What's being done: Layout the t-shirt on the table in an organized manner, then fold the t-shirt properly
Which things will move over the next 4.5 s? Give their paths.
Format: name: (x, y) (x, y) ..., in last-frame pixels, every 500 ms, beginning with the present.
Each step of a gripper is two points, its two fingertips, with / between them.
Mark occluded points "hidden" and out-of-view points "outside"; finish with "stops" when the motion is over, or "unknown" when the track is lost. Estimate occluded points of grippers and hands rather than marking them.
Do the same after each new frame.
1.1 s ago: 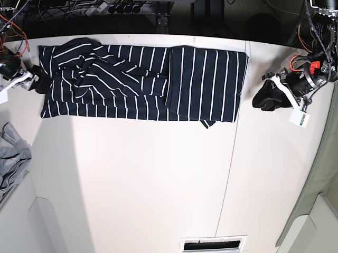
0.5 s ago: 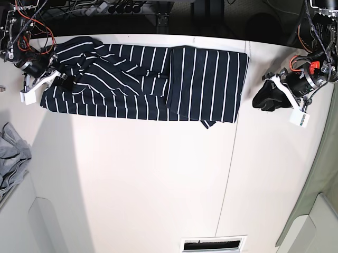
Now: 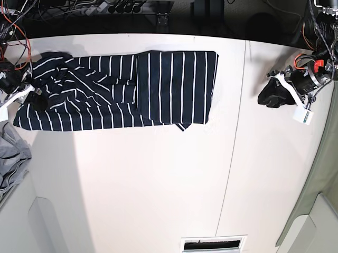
navy striped t-shirt: (119, 91) (153, 97) (177, 96) (175, 91) (175, 92) (178, 97) (188, 102) stops
robot's left gripper: (262, 104)/(253, 99) (213, 76)/(203, 71) (213, 77)/(204, 72) (267, 101)/(265, 100) (183, 69)/(183, 68) (202, 93)/(201, 93) (213, 125)/(212, 125) (231, 137)/(230, 137) (250, 69)/(249, 69) outside
robot's right gripper: (44, 113)/(43, 112) (125, 125)/(123, 125) (225, 94)/(206, 110) (179, 160)/(172, 163) (163, 157)/(162, 157) (146, 127)/(146, 127) (168, 95)/(168, 95) (154, 121)/(154, 121) (131, 70)/(130, 70) outside

